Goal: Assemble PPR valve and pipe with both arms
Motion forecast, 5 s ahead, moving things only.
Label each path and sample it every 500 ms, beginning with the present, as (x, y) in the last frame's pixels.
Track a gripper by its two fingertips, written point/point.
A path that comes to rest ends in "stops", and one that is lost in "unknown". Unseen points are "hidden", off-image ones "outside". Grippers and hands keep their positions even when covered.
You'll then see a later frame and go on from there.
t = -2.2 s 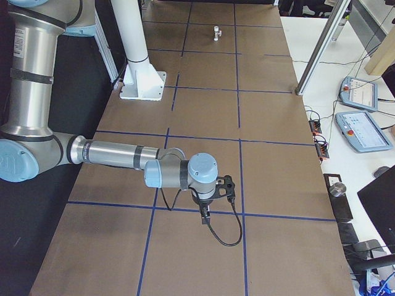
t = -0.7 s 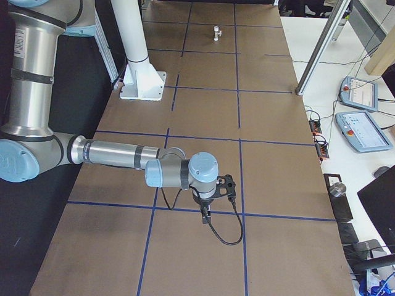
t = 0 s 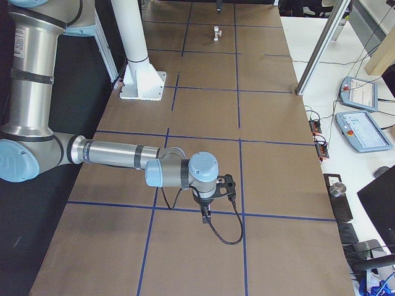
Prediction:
white PPR valve: (217, 33) (217, 33) (217, 33) (217, 33) (217, 33) (217, 33) (218, 40) (219, 48) (220, 58) (217, 75) (215, 80)
robot's left gripper: (220, 14)/(218, 18) (218, 27)/(216, 33) (216, 30)/(215, 36) (217, 30)/(215, 36) (216, 32)/(215, 37) (215, 34)/(214, 37) (214, 33)/(214, 36) (220, 38)/(221, 40) (217, 57)/(219, 60) (215, 74)/(217, 77) (212, 80)/(214, 83)

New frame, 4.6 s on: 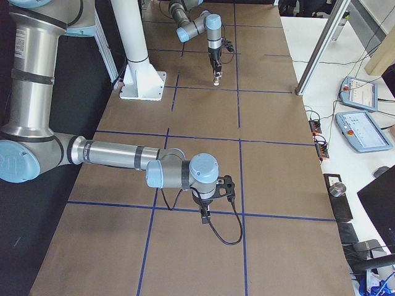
robot's left gripper: (214, 76)/(217, 79) (211, 80)/(213, 84) (210, 81)/(212, 85) (209, 78)/(213, 85) (208, 70)/(211, 77) (213, 51)/(212, 58) (224, 25)/(220, 31) (224, 0)/(221, 5) outside/(215, 0) stops
robot's right gripper: (202, 196)/(205, 218) (201, 196)/(205, 218) (201, 196)/(205, 217) (201, 196)/(205, 218) (202, 196)/(205, 217) (203, 197)/(207, 218) (209, 196)/(215, 217) (218, 179)/(223, 199) (218, 158)/(220, 175) (212, 157)/(211, 174) (208, 158)/(205, 173)

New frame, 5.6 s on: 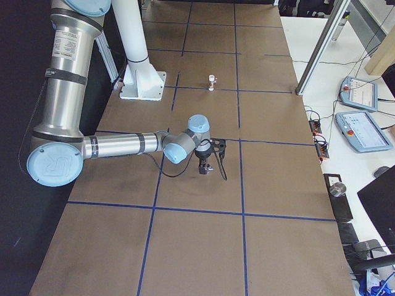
chrome pipe fitting: (209, 168) (209, 168) (209, 168) (209, 168) (209, 168) (210, 154) (213, 130) (216, 106) (214, 91) (210, 77) (210, 70)
robot's right gripper: (206, 158)/(205, 173) (208, 159)/(206, 174) (208, 160)/(206, 173) (208, 160)/(206, 173) (208, 162)/(207, 172) (208, 160)/(207, 165) (218, 130)/(217, 135) (217, 101)/(215, 105) (207, 79)/(204, 82) (206, 70)/(204, 72) (211, 68)/(208, 70)

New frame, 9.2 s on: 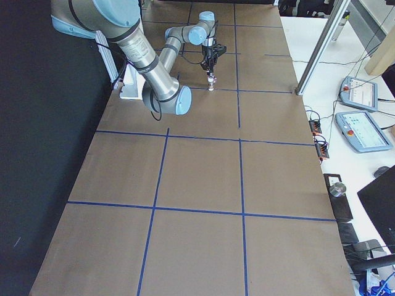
robot's right gripper: (211, 73)/(209, 75) (211, 73)/(209, 75) (212, 72)/(207, 76) (215, 69)/(207, 75) (224, 73)/(218, 81) (239, 94)/(238, 103) (243, 129)/(246, 142) (223, 171)/(229, 189) (207, 197)/(210, 219) stops

